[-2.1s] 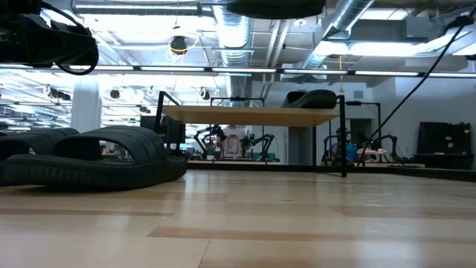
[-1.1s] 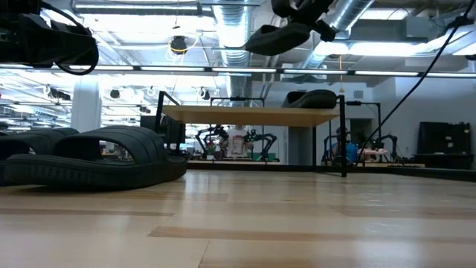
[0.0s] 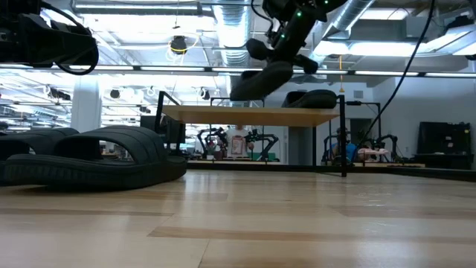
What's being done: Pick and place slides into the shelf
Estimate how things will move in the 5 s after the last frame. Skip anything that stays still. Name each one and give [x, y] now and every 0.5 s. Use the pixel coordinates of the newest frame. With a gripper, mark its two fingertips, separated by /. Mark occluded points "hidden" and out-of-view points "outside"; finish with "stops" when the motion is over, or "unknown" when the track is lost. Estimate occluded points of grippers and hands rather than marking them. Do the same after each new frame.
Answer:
black slide sandal: [261, 82] [267, 84] [270, 87] [269, 85] [268, 84] [269, 86] [271, 87] [271, 86] [270, 86] [272, 89] [273, 93]
robot's right gripper: [267, 84]/[267, 84] [273, 87]/[273, 87] [279, 91]/[279, 91] [277, 89]/[277, 89] [276, 89]/[276, 89] [275, 89]/[276, 90] [273, 89]/[277, 90] [273, 89]/[277, 90] [273, 89]/[277, 90] [271, 89]/[276, 90] [268, 88]/[281, 91]

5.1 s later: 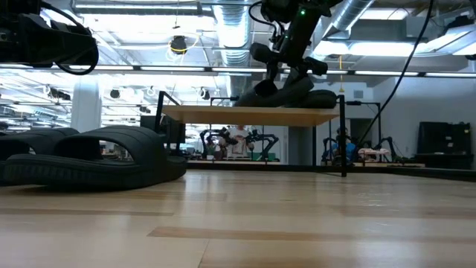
robot's right gripper: [269, 89]/[283, 92] [274, 92]/[286, 94] [272, 90]/[284, 92] [267, 83]/[277, 85] [269, 74]/[269, 74] [293, 66]/[293, 66] [308, 52]/[308, 52] [291, 43]/[291, 43] [288, 69]/[288, 69] [281, 80]/[281, 80] [288, 88]/[288, 88]

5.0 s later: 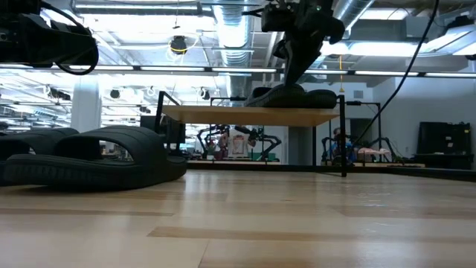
robot's left gripper: [94, 43]/[94, 43] [94, 43]/[94, 43] [94, 43]/[94, 43] [94, 43]/[94, 43] [94, 43]/[94, 43] [94, 43]/[94, 43] [94, 43]/[94, 43] [94, 43]/[94, 43] outside outside [212, 41]/[212, 41]
robot's right gripper: [288, 88]/[288, 88] [285, 91]/[285, 91] [279, 91]/[279, 91] [277, 92]/[277, 92] [269, 85]/[269, 85] outside outside outside outside outside [325, 1]/[325, 1]

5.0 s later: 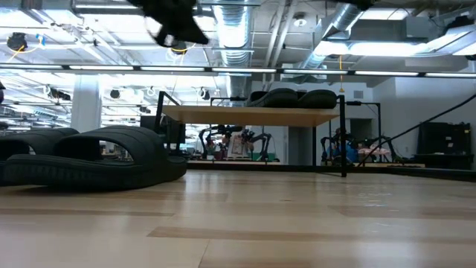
robot's left gripper: [208, 41]/[208, 41] [216, 82]/[216, 82] [222, 104]/[222, 104] [231, 103]/[231, 103] [238, 102]/[238, 102] [238, 121]/[238, 121] [244, 120]/[244, 120] [249, 116]/[249, 116] [259, 109]/[259, 109] [262, 106]/[262, 106] [249, 115]/[249, 115]
robot's right gripper: outside [335, 26]/[335, 26] [342, 31]/[342, 31] [343, 35]/[343, 35] [346, 42]/[346, 42] stops

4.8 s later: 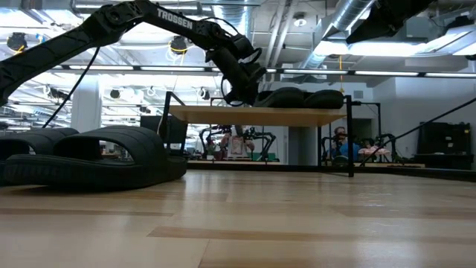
robot's left gripper: [262, 107]/[262, 107] [248, 116]/[248, 116] [265, 108]/[265, 108] [271, 104]/[271, 104] [262, 99]/[262, 99] [237, 105]/[237, 105] [243, 108]/[243, 108] [254, 104]/[254, 104] stops

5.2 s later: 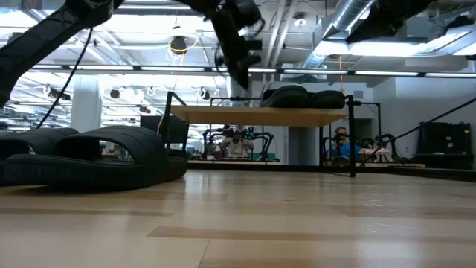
robot's left gripper: [247, 87]/[247, 88] [252, 21]/[252, 21] [254, 17]/[254, 17] [195, 34]/[195, 34] [184, 58]/[184, 58] [184, 65]/[184, 65] [178, 81]/[178, 81] [168, 89]/[168, 89] [134, 78]/[134, 78] [121, 98]/[121, 98] [56, 112]/[56, 112]
robot's right gripper: [347, 43]/[347, 43] [344, 38]/[344, 38] [361, 39]/[361, 39] [373, 29]/[373, 29] [364, 57]/[364, 57] [350, 62]/[350, 62] [341, 52]/[341, 52] [339, 57]/[339, 57] [344, 69]/[344, 69] [343, 66]/[343, 66] [342, 65]/[342, 65]

